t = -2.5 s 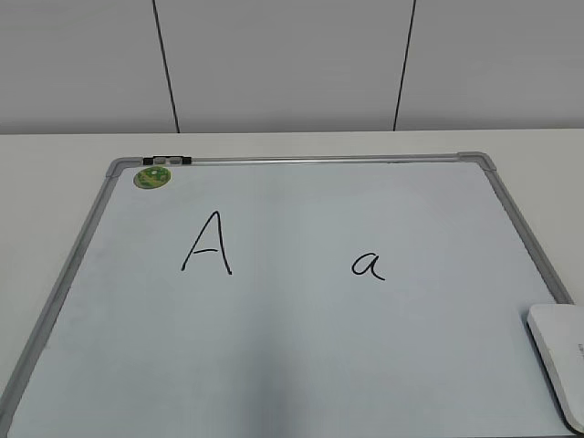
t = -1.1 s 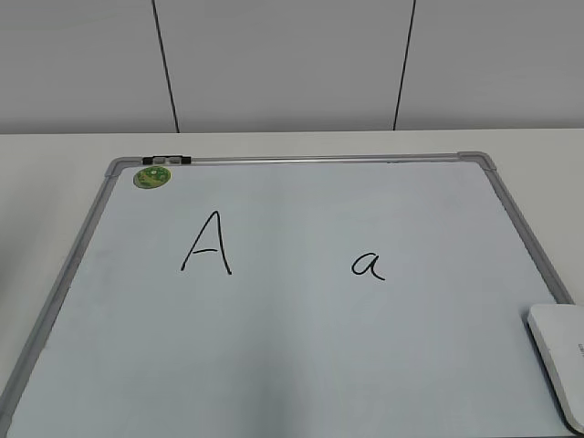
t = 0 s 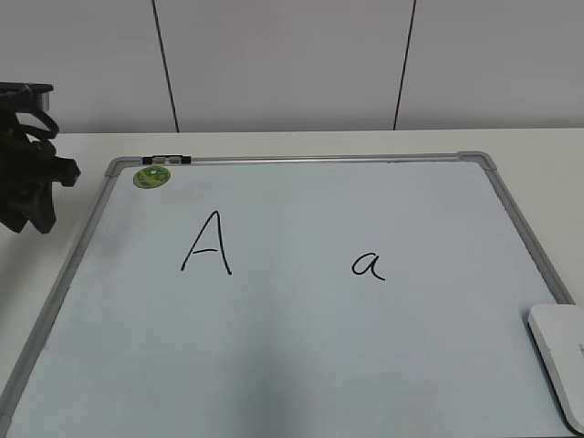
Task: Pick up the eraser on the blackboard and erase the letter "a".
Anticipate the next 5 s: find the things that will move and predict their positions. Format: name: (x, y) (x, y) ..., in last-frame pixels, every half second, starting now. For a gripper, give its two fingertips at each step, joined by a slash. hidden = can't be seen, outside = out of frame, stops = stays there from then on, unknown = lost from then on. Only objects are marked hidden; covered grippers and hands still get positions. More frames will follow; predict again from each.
robot's left gripper: (53, 207)/(76, 209) (82, 234)/(103, 235) (72, 228)/(93, 229) (74, 231)/(95, 231) (81, 243)/(101, 243) (93, 242)/(96, 242) stops
robot's right gripper: outside outside outside outside outside outside outside outside outside (564, 351)/outside (554, 361)/outside

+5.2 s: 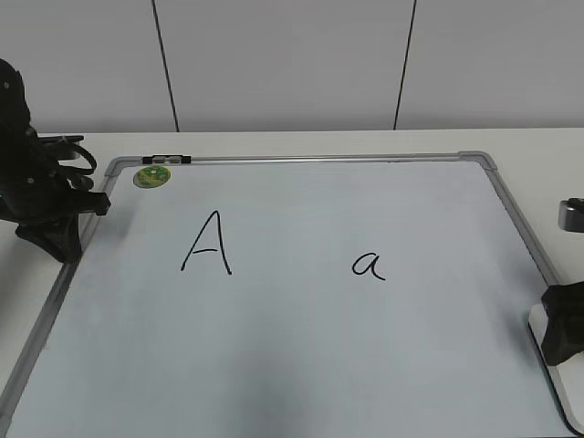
white whiteboard eraser: (579, 366) (579, 366) (579, 366) (579, 366) (516, 321) (451, 274) (399, 258) (356, 266) (327, 244) (428, 137) (537, 230)
robot's right gripper: (552, 362)/outside (547, 373)/outside (552, 376)/outside (552, 376)/outside (514, 293)/(564, 292) (417, 260)/(459, 255) (389, 257)/(427, 254) (323, 280)/(361, 270) (288, 240)/(326, 231) (381, 134)/(426, 121) (544, 224)/outside

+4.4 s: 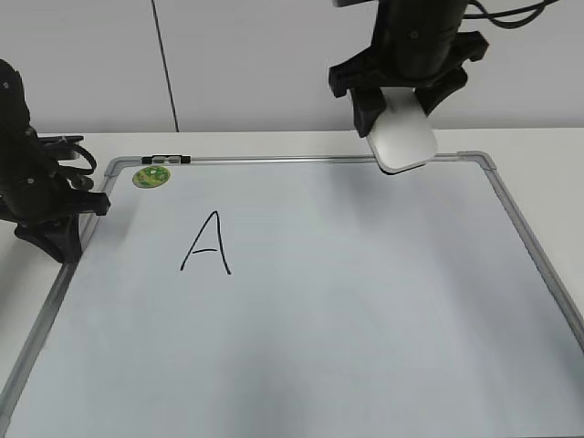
white whiteboard eraser: (398, 129) (520, 206) (579, 300) (562, 311) (547, 304) (530, 266) (526, 259) stops
robot's left gripper: (94, 243)/(101, 243) (94, 243)/(101, 243) (94, 243)/(102, 243) (94, 243)/(102, 243) (94, 243)/(102, 243) (94, 243)/(102, 243) (94, 243)/(102, 243) (94, 243)/(102, 243) (94, 243)/(102, 243) (56, 203)/(101, 205) outside/(41, 163)
robot's right gripper: (361, 129)/(405, 116) (528, 193)/(582, 184) (554, 290)/outside (529, 312)/(580, 310) (522, 313)/(572, 311) (498, 266)/(544, 268) (498, 263)/(542, 265) (499, 265)/(544, 266) (493, 265)/(548, 266) (489, 220)/(545, 222) (517, 170)/(571, 173)

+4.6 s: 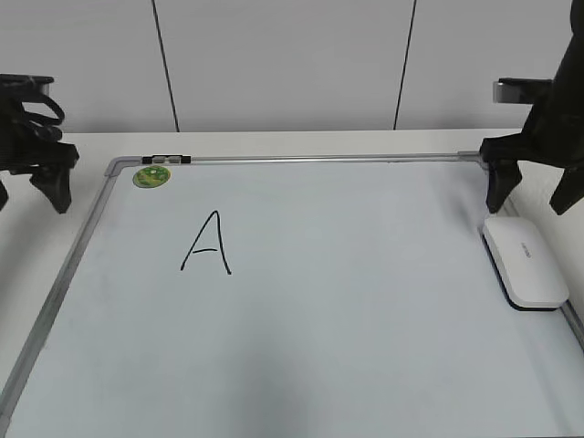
robot's left gripper: (30, 185)/(88, 190) outside/(23, 145) outside outside stops
robot's right gripper: (492, 208)/(549, 210) (532, 172)/outside outside outside outside stops

